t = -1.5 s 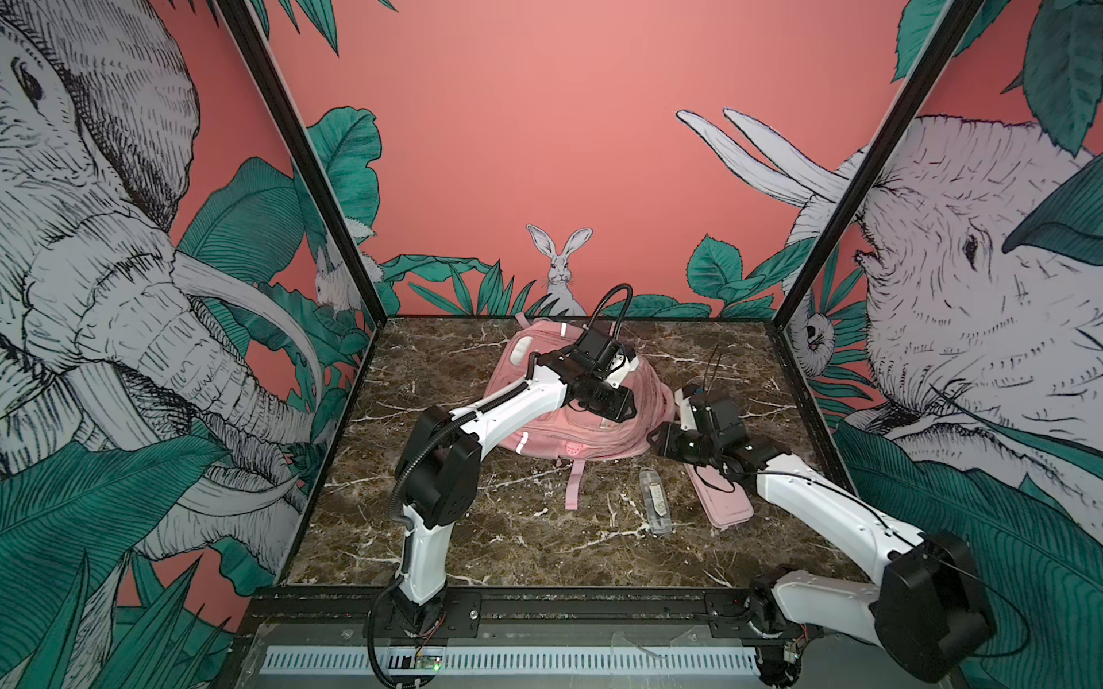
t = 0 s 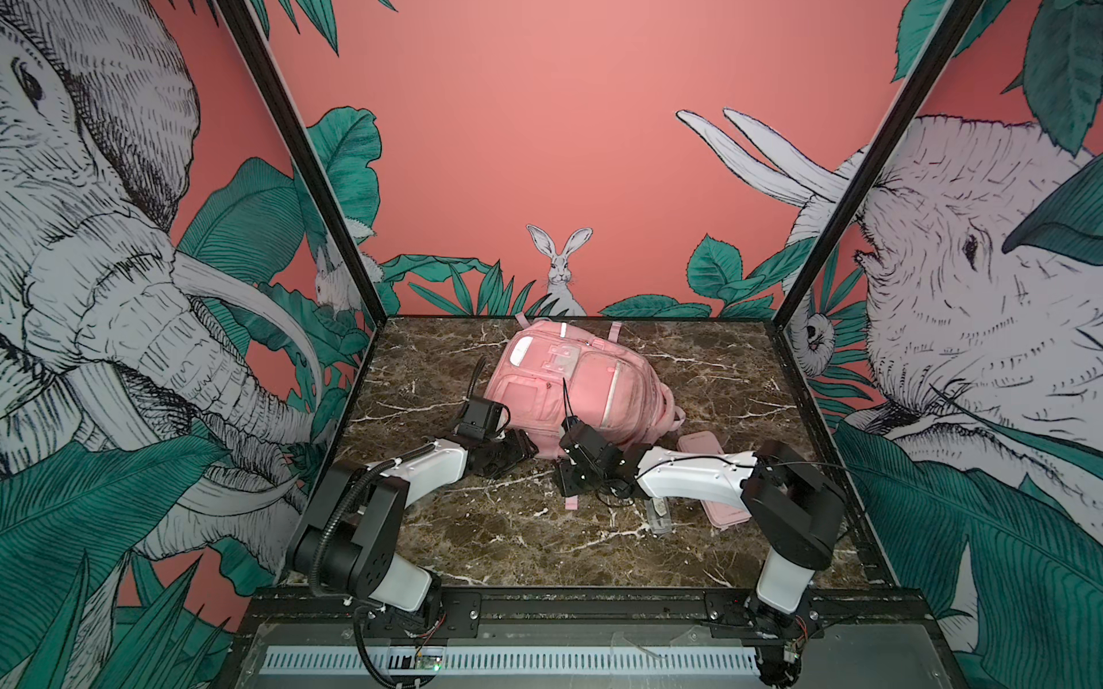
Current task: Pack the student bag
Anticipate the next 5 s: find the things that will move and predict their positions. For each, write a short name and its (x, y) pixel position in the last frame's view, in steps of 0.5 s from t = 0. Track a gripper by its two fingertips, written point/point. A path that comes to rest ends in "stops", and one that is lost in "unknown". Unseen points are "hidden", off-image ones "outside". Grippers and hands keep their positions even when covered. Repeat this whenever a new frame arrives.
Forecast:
pink backpack: (579, 389) (579, 389) (579, 389) (579, 389) (579, 389) (573, 389) (561, 389) (560, 386) (563, 383) (557, 384) (554, 385)
robot's left gripper: (520, 461)/(538, 449) (532, 445)/(533, 445) (534, 440)/(534, 440) (534, 439)/(534, 439) (532, 437)/(532, 436) (514, 434)/(515, 433) (505, 432)/(505, 432) (501, 421)/(501, 421) (493, 397)/(508, 385) (499, 440)/(517, 429) (514, 457)/(527, 447)
robot's right gripper: (553, 479)/(571, 474) (553, 477)/(574, 471) (547, 459)/(567, 454) (561, 454)/(567, 452) (565, 458)/(567, 457) (577, 466)/(579, 466) (613, 465)/(615, 464) (618, 463)/(620, 463) (575, 465)/(576, 464) (552, 471)/(553, 470) (545, 473)/(546, 472)

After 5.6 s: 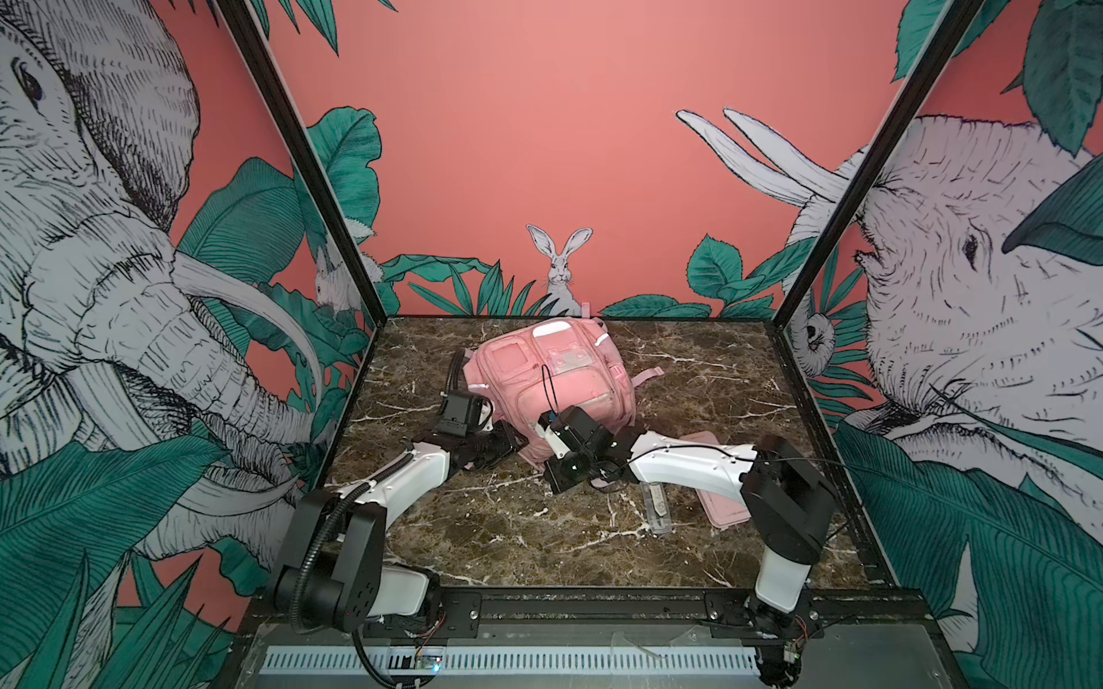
pink backpack: (553, 386) (553, 386) (550, 394) (546, 398) (572, 388) (582, 390) (582, 391) (582, 391) (582, 392) stops
robot's left gripper: (518, 449)/(529, 441) (524, 454)/(528, 450) (515, 450)/(515, 449) (506, 442)/(507, 441) (507, 408)/(512, 404) (502, 426)/(516, 416) (523, 448)/(536, 439) (529, 447)/(535, 443) (530, 443)/(531, 443) (515, 441)/(516, 441) (509, 439)/(509, 439)
robot's right gripper: (544, 478)/(545, 478) (544, 478)/(545, 477) (578, 471)/(580, 471) (601, 464)/(602, 463) (569, 467)/(571, 467) (554, 465)/(556, 465) (552, 466)/(553, 465) (549, 473)/(550, 472) (551, 474)/(552, 474) (586, 473)/(588, 473) (621, 463)/(622, 462)

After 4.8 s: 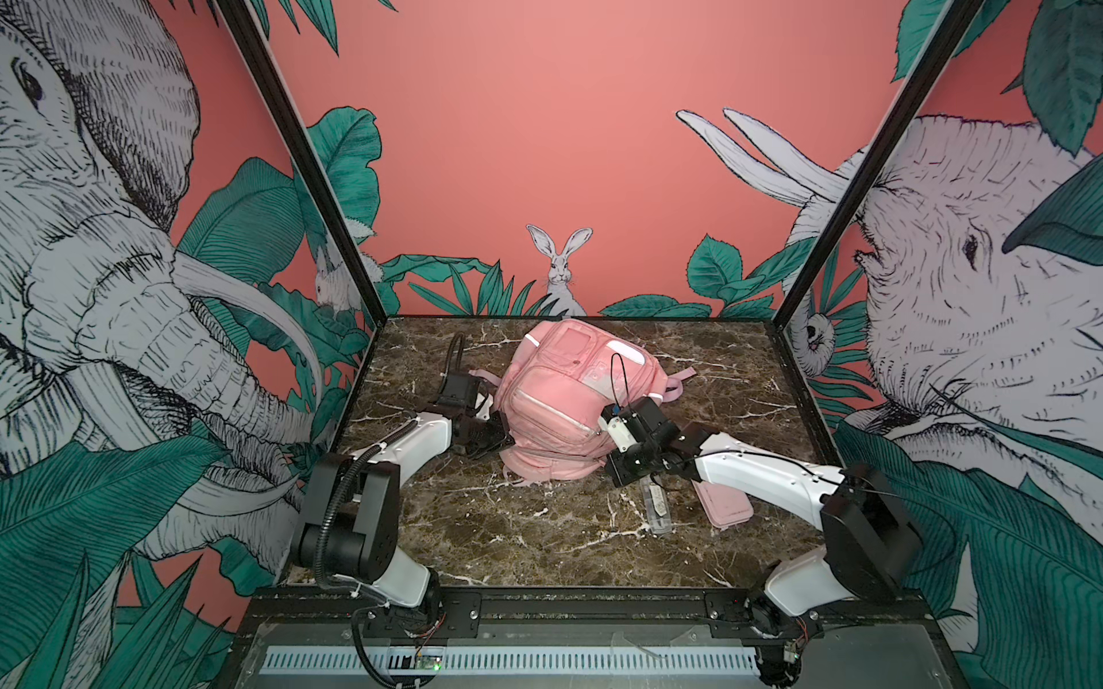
robot's left gripper: (512, 441)/(513, 440) (508, 438)/(508, 438) (507, 438)/(508, 438) (507, 438)/(507, 437) (507, 429)/(507, 428) (505, 405)/(505, 405) (497, 401)/(501, 398) (501, 396)/(513, 390) (531, 407)/(542, 401) (533, 415)/(544, 409) (536, 415)/(542, 412)
robot's right gripper: (607, 469)/(608, 468) (640, 450)/(641, 450) (656, 436)/(657, 436) (657, 434)/(658, 434) (654, 445)/(655, 445) (634, 459)/(636, 459) (632, 454)/(648, 450) (626, 434)/(648, 428) (621, 435)/(642, 430) (617, 436)/(636, 432) (620, 438)/(624, 437)

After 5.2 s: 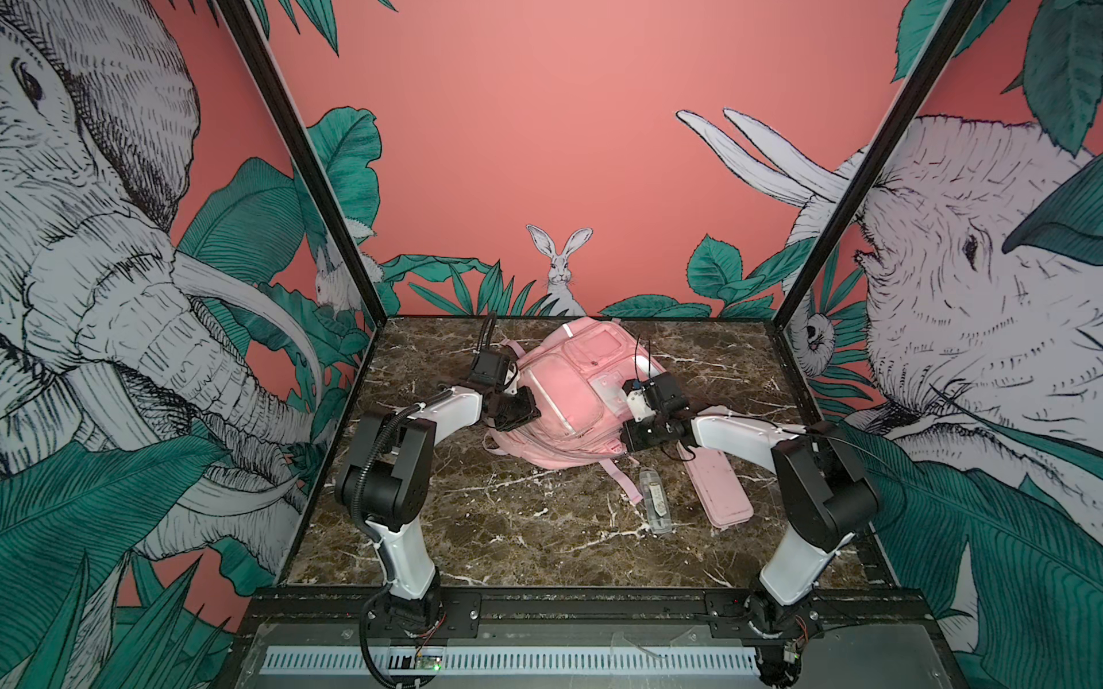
robot's left gripper: (538, 414)/(540, 413) (540, 415)/(541, 414) (541, 412)/(542, 411) (545, 405)/(546, 404) (539, 401)/(549, 394) (526, 391)/(540, 385) (537, 391)/(538, 391) (514, 405)/(514, 404) (523, 405)/(524, 405) (523, 407)/(526, 404) (517, 406)/(535, 396)
robot's right gripper: (623, 438)/(625, 438) (622, 443)/(623, 442) (591, 451)/(593, 450) (551, 458)/(552, 457) (548, 448)/(550, 448) (578, 468)/(579, 468) (582, 468)/(583, 467) (578, 465)/(579, 464) (553, 460)/(555, 459) stops

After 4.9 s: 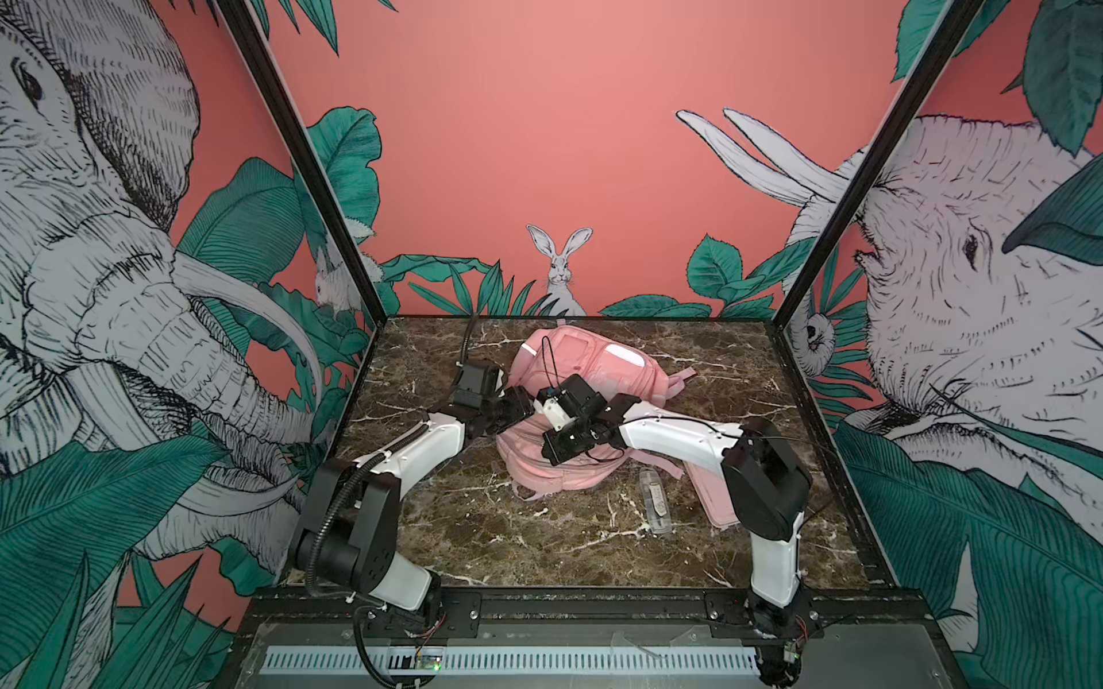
pink backpack: (577, 407) (581, 410) (582, 412) (575, 414) (565, 416) (551, 415) (550, 415) (552, 415) (556, 412) (559, 409) (563, 407)
robot's left gripper: (521, 412)/(538, 401) (509, 403)/(527, 394) (524, 398)/(537, 392) (540, 396)/(547, 394) (527, 402)/(528, 402) (508, 414)/(509, 413) (507, 412)/(508, 411) (510, 410)/(510, 409) (509, 411)/(524, 402) (504, 402)/(523, 392) (511, 403)/(530, 395)
robot's right gripper: (543, 455)/(544, 454) (557, 462)/(558, 462) (563, 466)/(564, 466) (565, 469)/(567, 468) (565, 469)/(567, 468) (563, 467)/(564, 467) (545, 468)/(546, 468) (524, 470)/(526, 469) (535, 469)/(536, 468) (554, 468)/(555, 468) (570, 466)/(571, 465)

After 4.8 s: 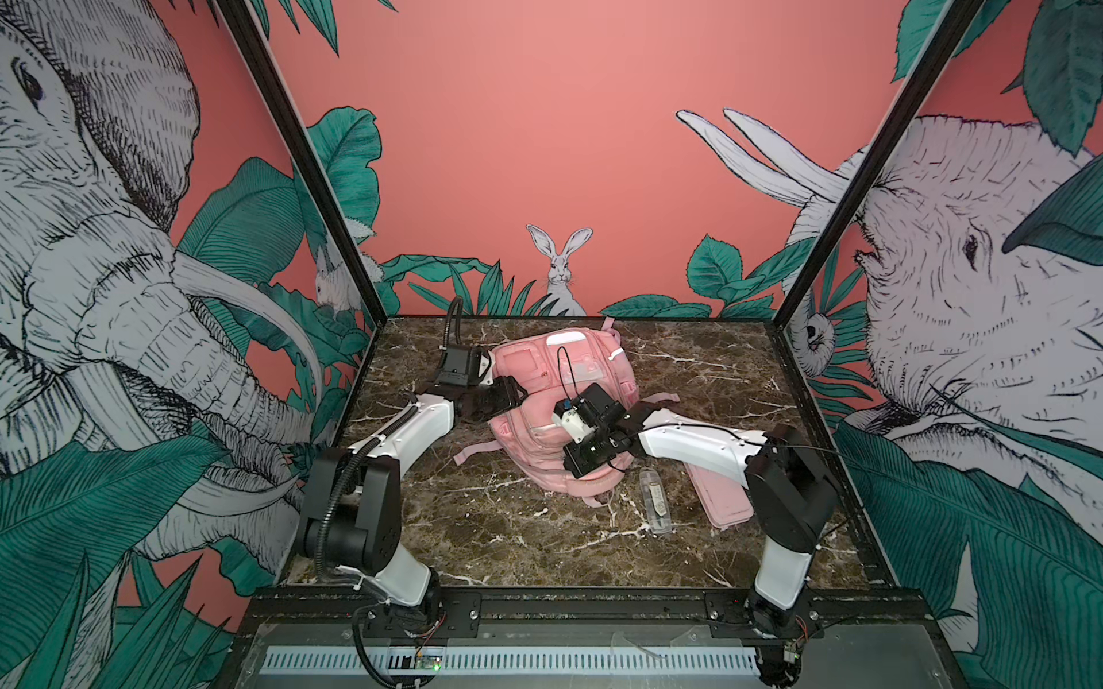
pink backpack: (562, 407) (565, 407) (570, 403) (558, 402) (545, 401) (534, 400) (534, 400) (535, 399) (541, 398) stops
robot's left gripper: (509, 403)/(528, 394) (524, 407)/(542, 401) (537, 404)/(537, 404) (536, 403)/(537, 403) (517, 406)/(518, 406) (507, 416)/(508, 415) (508, 414)/(508, 414) (508, 410)/(521, 401) (531, 401)/(544, 396) (542, 402)/(542, 402) (545, 402)/(546, 401)
robot's right gripper: (566, 466)/(567, 465) (573, 462)/(574, 462) (574, 463)/(575, 462) (543, 465)/(544, 464) (538, 469)/(539, 468) (553, 459)/(554, 459) (528, 468)/(529, 468) (548, 460)/(549, 460) (572, 458)/(573, 457) (575, 459)/(576, 459) (549, 453)/(551, 453)

